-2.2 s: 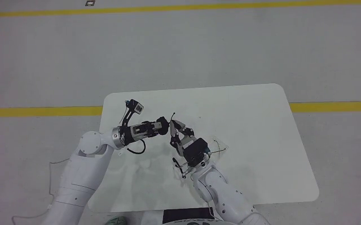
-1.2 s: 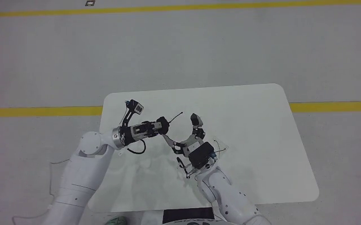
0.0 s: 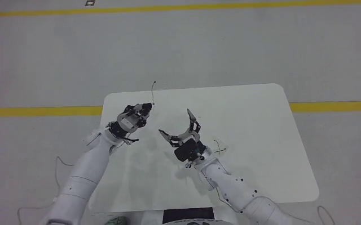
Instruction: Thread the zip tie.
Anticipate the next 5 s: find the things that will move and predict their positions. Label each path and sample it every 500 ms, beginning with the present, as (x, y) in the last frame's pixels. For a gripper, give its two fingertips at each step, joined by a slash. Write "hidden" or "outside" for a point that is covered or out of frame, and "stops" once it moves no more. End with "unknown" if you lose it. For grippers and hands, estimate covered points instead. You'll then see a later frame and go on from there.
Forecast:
black zip tie: (152, 96) (156, 94) (160, 96) (160, 97) (160, 97) (160, 97) (160, 97) (158, 97) (157, 99) (160, 102) (163, 105)
black zip tie: (147, 108) (150, 107) (154, 109) stops
left gripper: (151, 103)/(152, 105) (154, 103)/(155, 105) (158, 105)/(159, 106) stops
right gripper: (159, 129)/(188, 109) (161, 121)/(192, 102) (159, 121)/(190, 101) (162, 114)/(179, 103) (160, 114)/(174, 104) (159, 114)/(170, 105) (160, 111)/(166, 106) (162, 110)/(166, 107) (165, 108)/(166, 107) (168, 108)/(169, 107) (172, 108)/(174, 107)

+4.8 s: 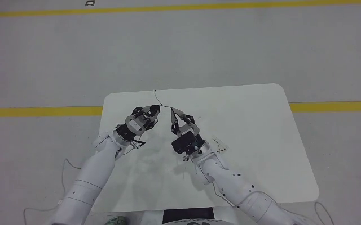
black zip tie: (162, 105) (164, 106) (169, 106) (171, 107) (168, 113) stops
right gripper: (171, 108)/(172, 107) (175, 108)/(176, 107) (180, 107)/(182, 107) (185, 107)/(186, 106) (178, 116)/(186, 110) (167, 125)/(188, 110) (165, 121)/(180, 110) (168, 116)/(173, 112) (170, 114)/(172, 112) (172, 113)/(174, 112) (172, 116)/(173, 115)

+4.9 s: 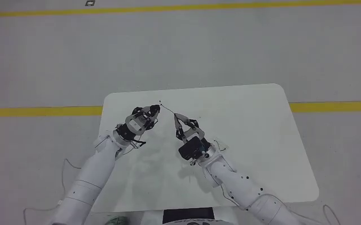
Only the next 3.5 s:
right gripper: (174, 114)/(175, 113) (170, 119)/(171, 118) (173, 120)/(175, 119) (181, 119)/(182, 118) (192, 116)/(196, 113) (188, 120)/(218, 104) (200, 112)/(230, 103) (212, 105)/(240, 103)

